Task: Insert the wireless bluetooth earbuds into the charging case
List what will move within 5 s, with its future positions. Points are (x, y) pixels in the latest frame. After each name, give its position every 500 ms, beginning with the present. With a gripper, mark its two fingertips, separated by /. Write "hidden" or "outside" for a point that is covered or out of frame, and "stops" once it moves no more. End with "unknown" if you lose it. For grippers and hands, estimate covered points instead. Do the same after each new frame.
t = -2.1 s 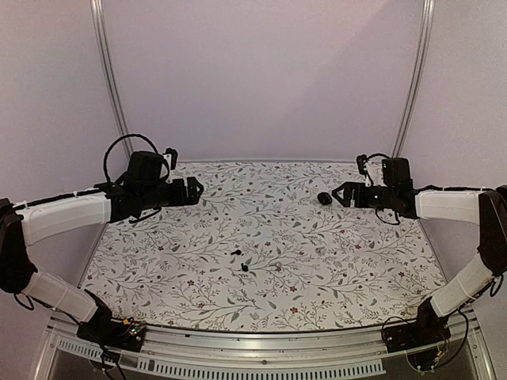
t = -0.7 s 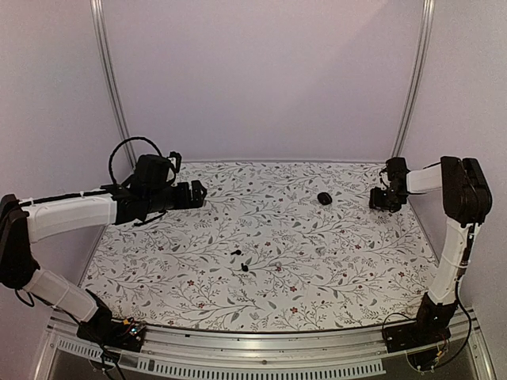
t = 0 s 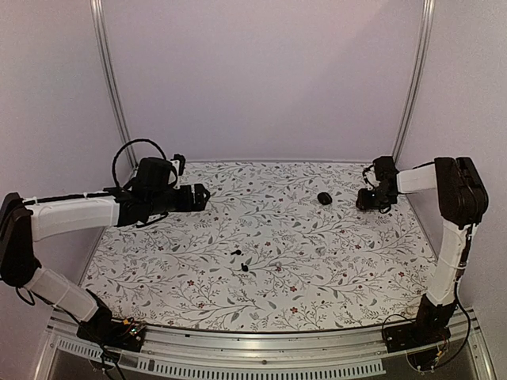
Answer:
purple charging case: hidden hidden hidden hidden (222, 250) (201, 251) hidden hidden hidden hidden hidden
robot's left gripper: (181, 196)/(209, 195) (195, 203)/(219, 204) (199, 203)/(222, 205) (200, 204)/(223, 206) (200, 209)/(223, 211) (169, 224)/(193, 221) (183, 239)/(207, 242) (191, 250)/(213, 260) (197, 249)/(210, 256) (204, 241)/(217, 245) (251, 198)/(262, 195)
robot's right gripper: (357, 204)/(368, 203) (321, 204)/(331, 200) (325, 241)/(336, 238) (303, 257)/(313, 253) (275, 250)/(280, 246) (271, 246)/(286, 235) (283, 226)/(301, 215) (286, 227)/(305, 216) (287, 228)/(305, 217) (283, 225)/(300, 214) (284, 226)/(303, 212)

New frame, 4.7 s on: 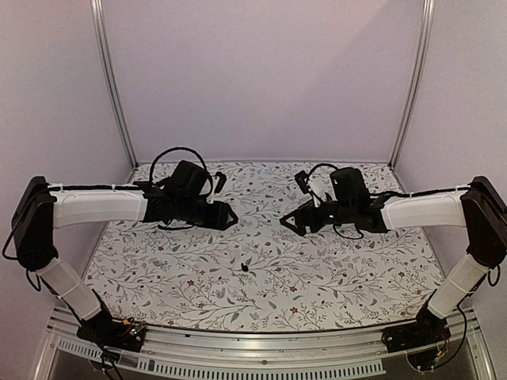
purple charging case: hidden hidden (287, 198) (290, 198) (294, 197) (296, 196) (301, 193) (304, 198) (294, 209) (286, 218) (287, 221)
robot's left gripper: (223, 219)/(236, 220) (265, 199)/(274, 193) (286, 201)/(292, 193) (291, 200)/(297, 191) (293, 201)/(299, 192) (293, 197)/(298, 188) (268, 203)/(280, 192) (251, 194)/(262, 198) (274, 218)/(279, 214) (280, 218)/(288, 212) (282, 225)/(289, 219)
robot's right gripper: (282, 221)/(300, 210) (286, 221)/(307, 208) (283, 211)/(305, 199) (286, 202)/(303, 195) (288, 198)/(300, 193) (292, 194)/(298, 192) (300, 194)/(306, 191) (294, 210)/(297, 204) (289, 223)/(291, 217) (285, 224)/(287, 218) (283, 227)/(286, 221)

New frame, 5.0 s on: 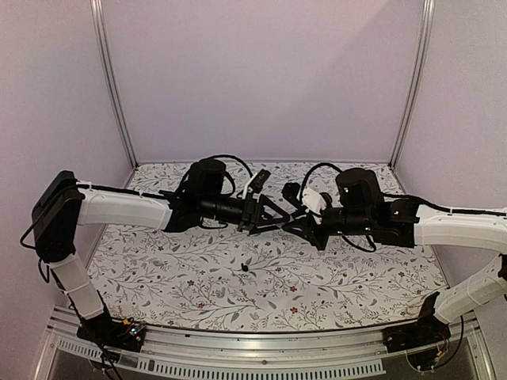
purple charging case: (287, 221) (288, 221) (289, 215) (288, 210) (288, 206) stops
robot's left gripper: (282, 225)/(289, 219) (285, 224)/(289, 219) (289, 216)/(289, 210) (289, 211)/(287, 204) (290, 207)/(287, 200) stops
robot's right gripper: (283, 227)/(286, 221) (282, 231)/(287, 219) (287, 230)/(294, 212) (287, 219)/(294, 202) (283, 217)/(289, 204) (284, 217)/(289, 205) (285, 215)/(290, 204) (284, 217)/(290, 201) (284, 213)/(290, 201) stops

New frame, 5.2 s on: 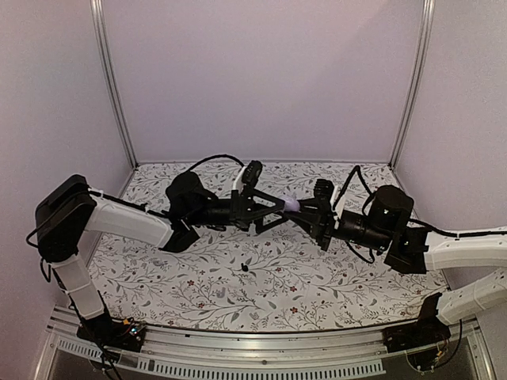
purple charging case: (290, 206) (286, 219) (279, 225) (280, 227) (287, 226) (293, 226) (293, 229) (292, 232) stops
robot's left gripper: (287, 214)/(282, 203) (256, 176)/(264, 198) (272, 203)/(280, 230) (272, 197)/(280, 218) (250, 191)/(260, 203) (221, 231)/(233, 236) (172, 254)/(186, 249) (151, 267)/(162, 259) (149, 263)/(160, 256) (156, 258)/(166, 253) (162, 248)/(174, 244)
robot's right gripper: (285, 212)/(289, 205) (285, 228)/(287, 221) (278, 238)/(279, 231) (279, 239)/(280, 232) (283, 243)/(283, 236) (294, 237)/(295, 231) (295, 240)/(296, 234) stops

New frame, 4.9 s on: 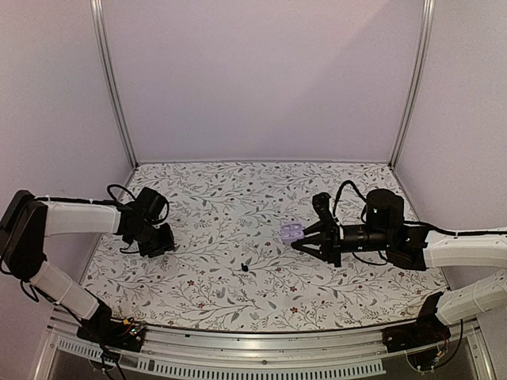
purple charging case: (292, 233) (292, 233) (292, 233) (292, 233) (292, 233) (292, 233) (292, 231) (290, 229) (282, 223) (277, 208) (275, 204)
robot's left gripper: (163, 251)/(173, 247) (156, 233)/(172, 235) (162, 244)/(173, 248) (165, 254)/(174, 258) (167, 257)/(172, 260) (166, 259)/(173, 262) (168, 261)/(171, 262) (188, 216)/(190, 216) (239, 181)/(241, 183) (257, 180)/(259, 182) (273, 196)/(275, 198)
robot's right gripper: (293, 244)/(294, 238) (293, 244)/(294, 238) (293, 244)/(294, 238) (293, 244)/(294, 238) (293, 244)/(294, 238) (293, 244)/(294, 238) (293, 244)/(294, 238) (292, 238)/(292, 232) (281, 235)/(282, 228) (275, 216)/(277, 210) (271, 213)/(275, 208)

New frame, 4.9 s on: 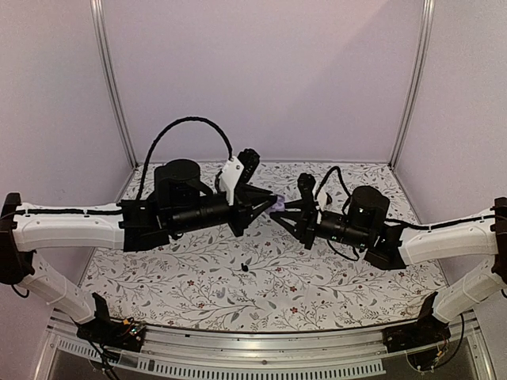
purple charging case: (275, 204) (274, 205) (274, 205) (276, 203) (276, 201) (274, 207) (267, 224) (264, 235) (265, 238) (271, 227) (291, 223)
purple earbud: hidden hidden hidden hidden hidden hidden (267, 231) (268, 235) (269, 238) (276, 226) (295, 223)
robot's left gripper: (273, 195)/(275, 198) (272, 193)/(274, 195) (273, 196)/(276, 198) (277, 197)/(279, 200) (278, 197)/(285, 205) (272, 192)/(286, 212) (246, 185)/(260, 223) (256, 204)/(266, 241) (254, 204)/(267, 237) (233, 189)/(248, 215) (203, 268)/(216, 278)
robot's right gripper: (271, 214)/(274, 208) (270, 215)/(274, 209) (270, 215)/(274, 210) (272, 212)/(276, 208) (273, 209)/(277, 204) (270, 215)/(273, 210) (265, 240)/(266, 234) (264, 249)/(264, 243) (265, 251)/(264, 244) (277, 233)/(278, 227) (296, 232)/(297, 228)

